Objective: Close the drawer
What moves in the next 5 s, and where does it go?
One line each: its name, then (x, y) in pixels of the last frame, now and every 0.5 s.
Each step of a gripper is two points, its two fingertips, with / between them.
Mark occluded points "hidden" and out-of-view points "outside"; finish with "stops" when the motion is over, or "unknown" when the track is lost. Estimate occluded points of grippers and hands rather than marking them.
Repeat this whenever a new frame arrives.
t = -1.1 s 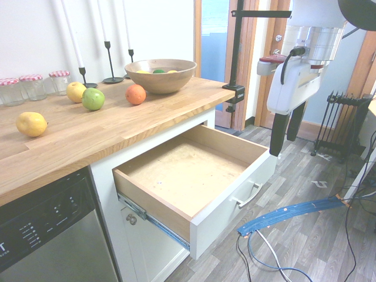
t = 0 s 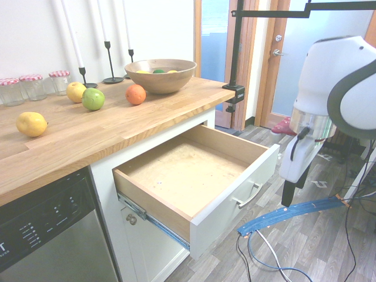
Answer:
white-fronted wooden drawer: (192, 175) (192, 175) (192, 175) (192, 175) (192, 175) (192, 175) (192, 175) (186, 172) (179, 168) (171, 164) (161, 158)
robot gripper: (286, 206)/(300, 187) (286, 229)/(299, 210) (276, 237)/(288, 219) (266, 231)/(276, 216) (266, 229)/(270, 222) (266, 225)/(268, 223) (262, 219)/(264, 218) (252, 212)/(253, 211) (239, 204)/(241, 203) (226, 196)/(227, 195) (210, 189)/(212, 188)

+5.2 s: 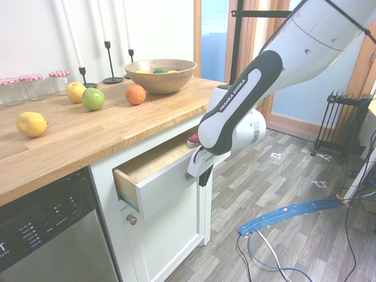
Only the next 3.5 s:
white-fronted wooden drawer: (156, 156) (150, 153) (145, 150) (143, 148) stops
robot gripper: (202, 186)/(204, 184) (193, 182)/(195, 181) (184, 177)/(186, 177) (181, 175)/(184, 175) (180, 177)/(183, 176) (185, 182)/(187, 182) (208, 186)/(210, 186) (236, 190)/(238, 189)

